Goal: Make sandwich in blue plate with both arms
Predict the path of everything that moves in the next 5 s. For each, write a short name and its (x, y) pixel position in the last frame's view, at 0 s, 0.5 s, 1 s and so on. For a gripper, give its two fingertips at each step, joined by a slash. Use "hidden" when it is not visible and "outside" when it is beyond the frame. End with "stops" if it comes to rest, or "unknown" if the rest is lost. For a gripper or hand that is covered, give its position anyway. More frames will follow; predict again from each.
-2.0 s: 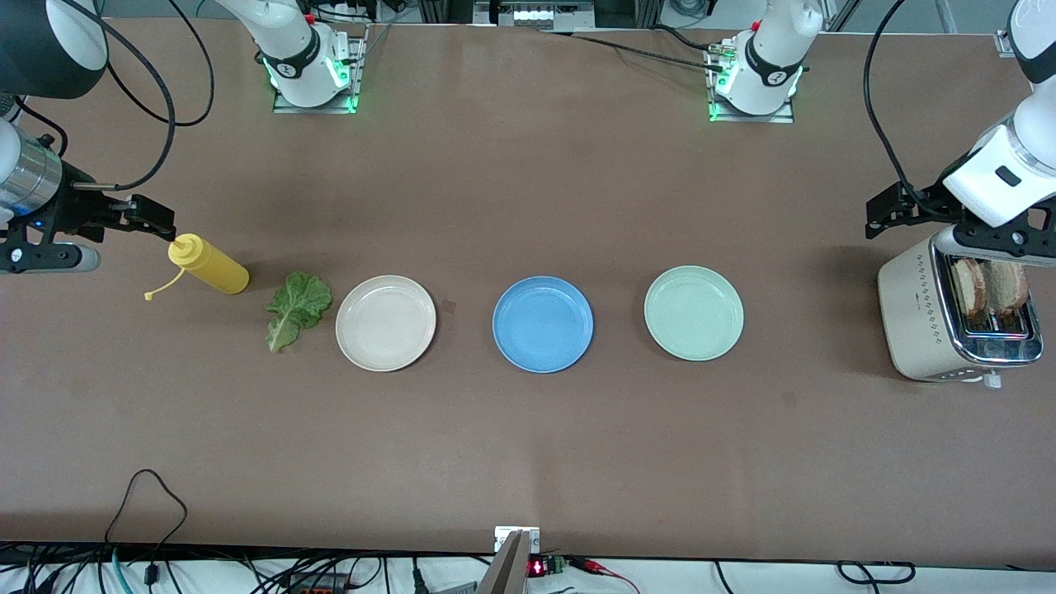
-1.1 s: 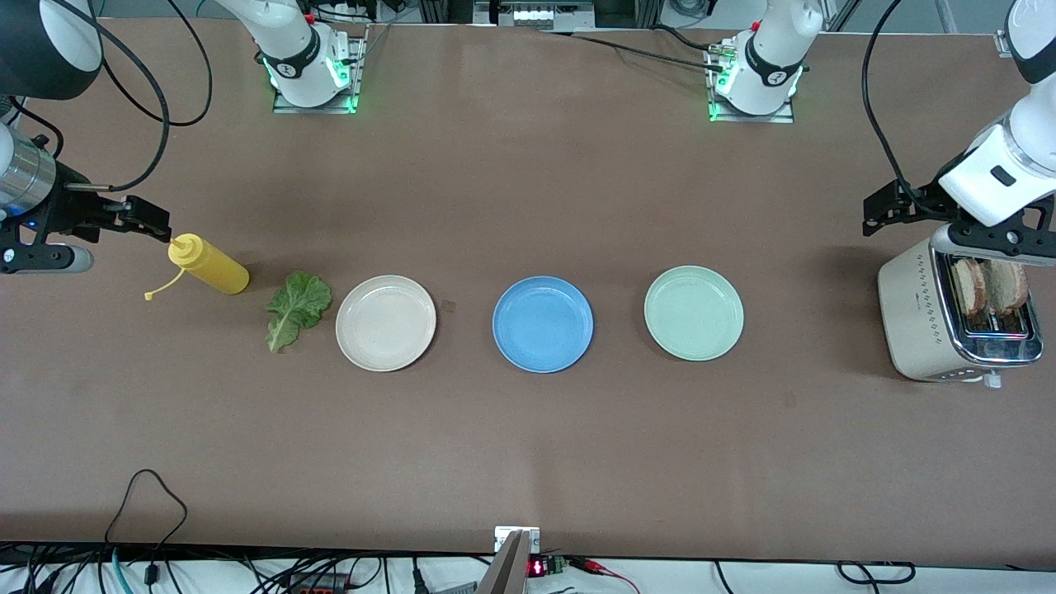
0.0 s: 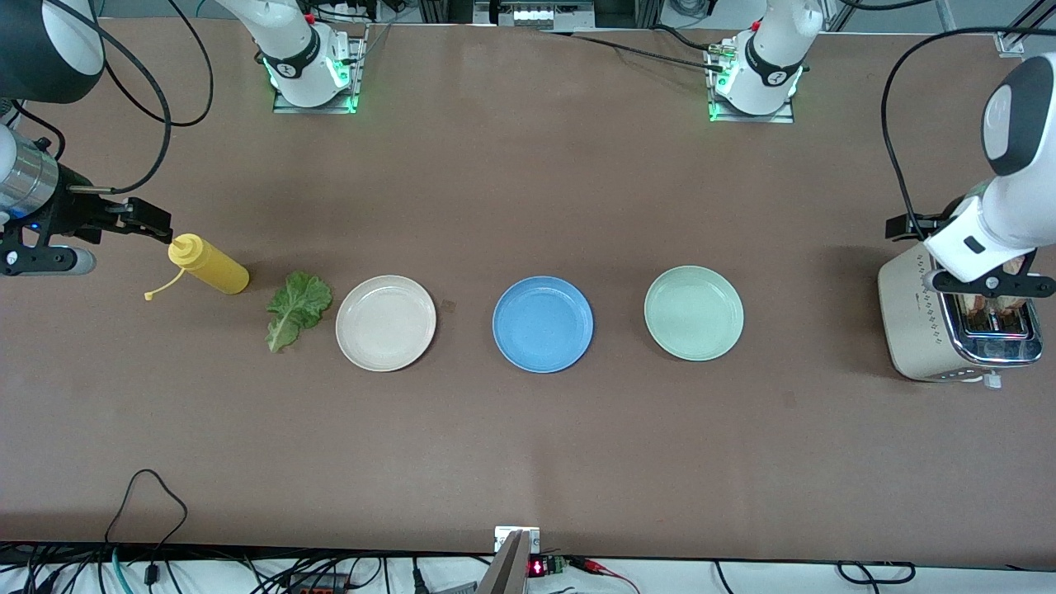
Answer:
bread slice: (969, 292) (969, 292) (969, 292) (969, 292) (978, 281) (941, 252) (777, 259) (633, 284) (568, 310) (547, 320) (546, 323)
robot's left gripper: (897, 235)/(963, 237) (946, 274)/(1011, 280) (952, 287)/(1005, 294) (962, 283)/(981, 285) (994, 265)/(1000, 266) (981, 231)/(987, 232) (791, 242)/(794, 244) (651, 278)/(653, 279) (570, 308)/(572, 309) (555, 311)/(558, 312) (550, 312)/(560, 317)
robot's right gripper: (101, 238)/(167, 237) (110, 243)/(174, 243) (120, 249)/(183, 249) (134, 257)/(194, 256) (160, 267)/(217, 267) (206, 303)/(256, 308) (236, 311)/(280, 319) (253, 322)/(294, 334) (260, 323)/(296, 335) (277, 329)/(284, 331) (278, 331)/(280, 331)

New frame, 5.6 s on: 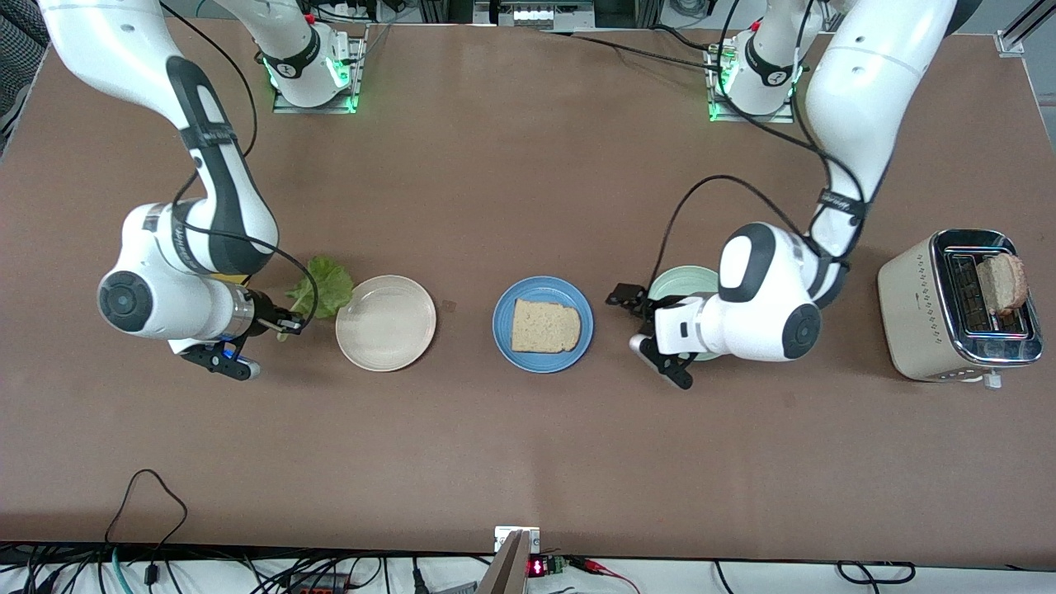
green lettuce leaf: (320, 290) (402, 273) (498, 285) (540, 307) (542, 313) (544, 318) stops
robot's left gripper: (608, 299)/(638, 327) (710, 290)/(749, 321) (797, 272)/(855, 305) (831, 267)/(901, 288) (830, 265)/(898, 283) (840, 233)/(906, 243) (846, 221)/(911, 229) (841, 221)/(906, 229) stops
robot's right gripper: (293, 318)/(295, 319) (373, 297)/(375, 298) (467, 302)/(468, 304) (508, 315)/(508, 317) (514, 325)/(515, 327) (512, 319)/(521, 340) (494, 319)/(512, 355) (414, 301)/(440, 339) (301, 262)/(337, 295) (194, 238)/(238, 256) (105, 205)/(155, 206)

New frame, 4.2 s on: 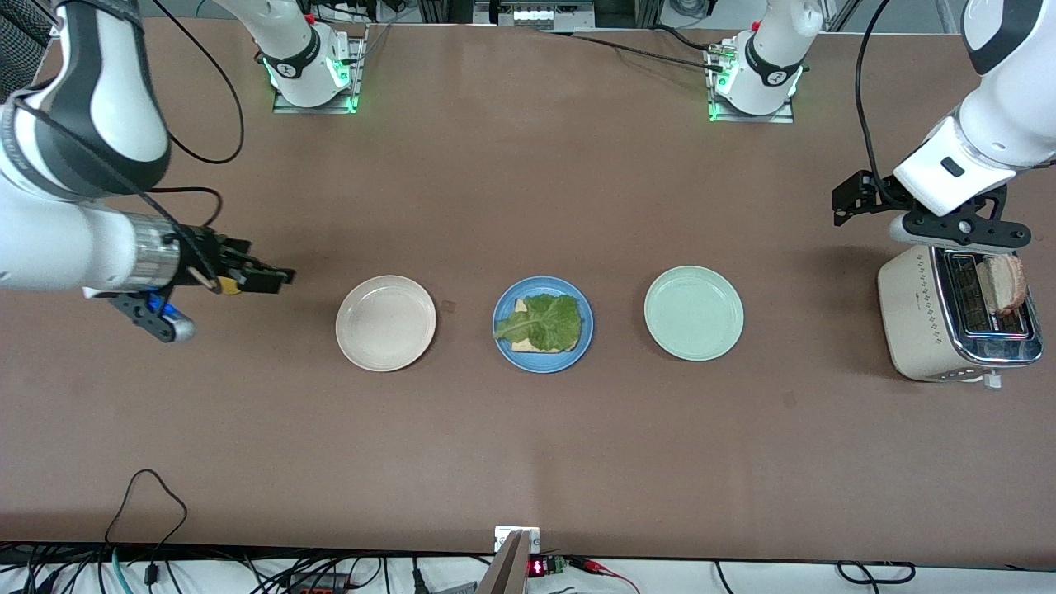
robot's right gripper: (251, 249)/(292, 276) (150, 221)/(198, 232) (76, 206)/(125, 198) (59, 240)/(106, 218) (45, 255)/(90, 225) (81, 265)/(112, 229) (135, 271)/(155, 232) (150, 276)/(166, 235) (174, 280)/(187, 240) (196, 287)/(207, 247) (219, 291)/(227, 250)

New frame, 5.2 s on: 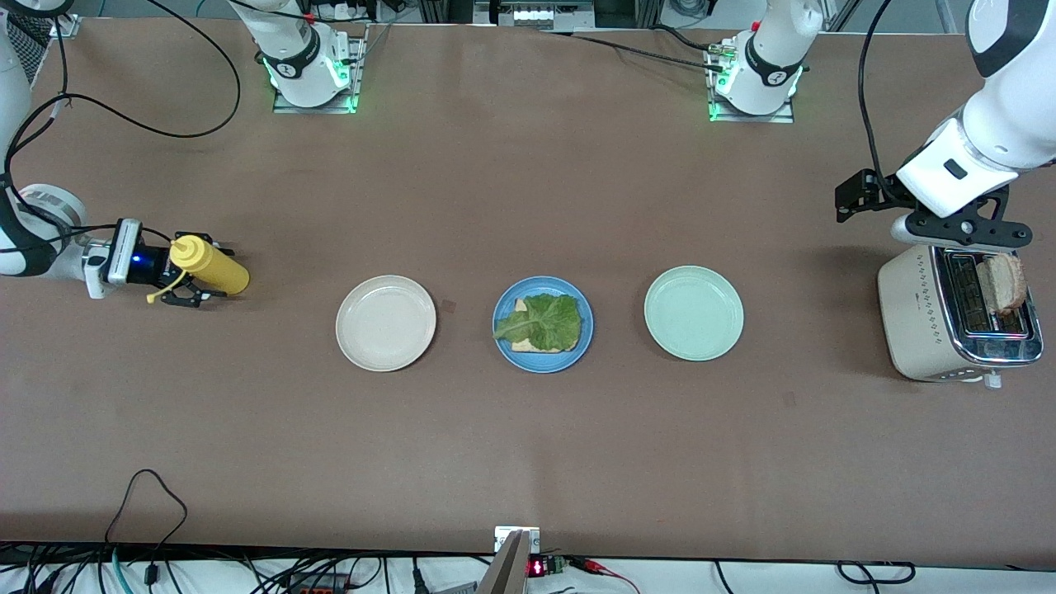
yellow mustard bottle: (210, 264) (211, 273) (189, 292) (219, 290) (284, 288) (351, 285) (401, 288) (427, 299) (441, 299) (385, 319) (261, 301)
robot's right gripper: (226, 292)/(233, 253) (239, 286)/(242, 265) (214, 311)/(218, 289) (227, 315)/(233, 291) (296, 302)/(303, 278) (356, 290)/(363, 269) (388, 309)/(394, 289) (415, 315)/(421, 295) (426, 311)/(434, 293) (376, 328)/(386, 309) (240, 312)/(247, 288)

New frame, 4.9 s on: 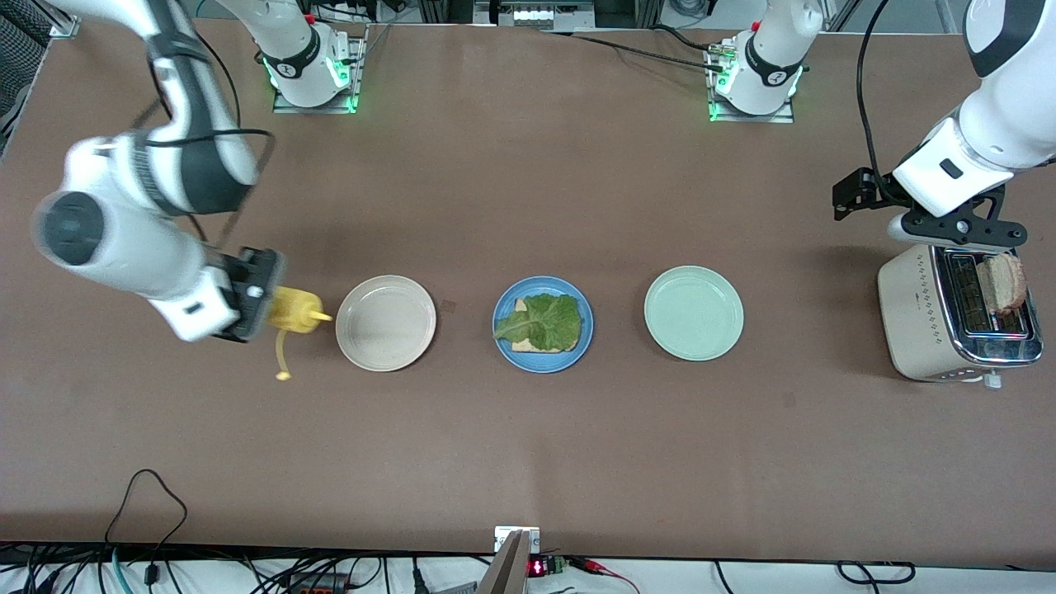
bread slice: (1002, 287) (1002, 287) (1002, 287) (1002, 287) (1002, 287) (1002, 287) (1002, 287) (1000, 281) (994, 266) (989, 250) (843, 264)
yellow mustard bottle: (280, 307) (184, 275) (128, 249) (146, 249) (164, 249) (176, 252) (185, 256) stops
robot's left gripper: (838, 215)/(902, 222) (838, 215)/(902, 222) (838, 215)/(902, 223) (836, 227)/(898, 234) (940, 261)/(1007, 260) (1001, 276)/outside (1008, 279)/outside (1007, 284)/(1021, 287) (1027, 270)/(1035, 272) (1018, 239)/(1028, 242) (838, 245)/(845, 249)
robot's right gripper: (260, 318)/(269, 294) (192, 293)/(195, 269) (160, 269)/(163, 246) (171, 259)/(176, 238) (192, 263)/(197, 244) (209, 270)/(213, 252) (215, 272)/(219, 253) (209, 281)/(217, 245) (202, 282)/(211, 243) (167, 277)/(179, 238) (121, 275)/(135, 234)

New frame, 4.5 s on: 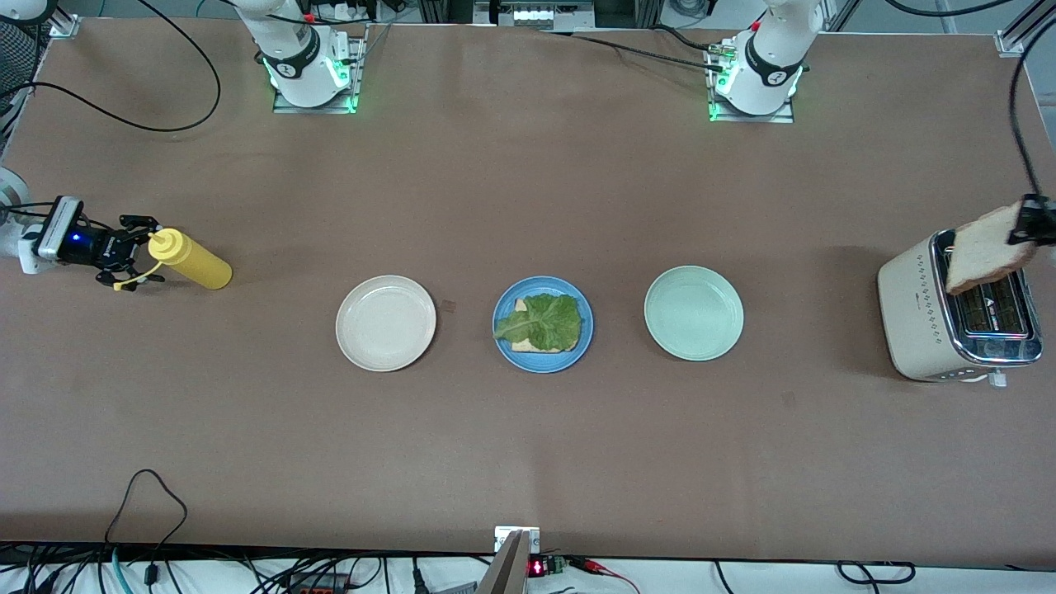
bread slice: (988, 249) (835, 264) (681, 280) (585, 300) (547, 308) stops
robot's left gripper: (1011, 239)/(1020, 242) (827, 244)/(834, 249) (694, 271)/(697, 274) (589, 302)/(591, 305) (568, 304)/(569, 306) (563, 310)/(564, 311) (565, 314)/(569, 322) (593, 317)/(608, 340) (664, 293)/(689, 321) (763, 246)/(802, 276) (862, 209)/(926, 232)
robot's right gripper: (166, 276)/(178, 238) (115, 274)/(129, 232) (19, 241)/(34, 184) (70, 239)/(112, 184) (114, 212)/(182, 187) (82, 213)/(150, 204) (77, 213)/(142, 208) (82, 225)/(144, 223) (113, 230)/(173, 231) stops

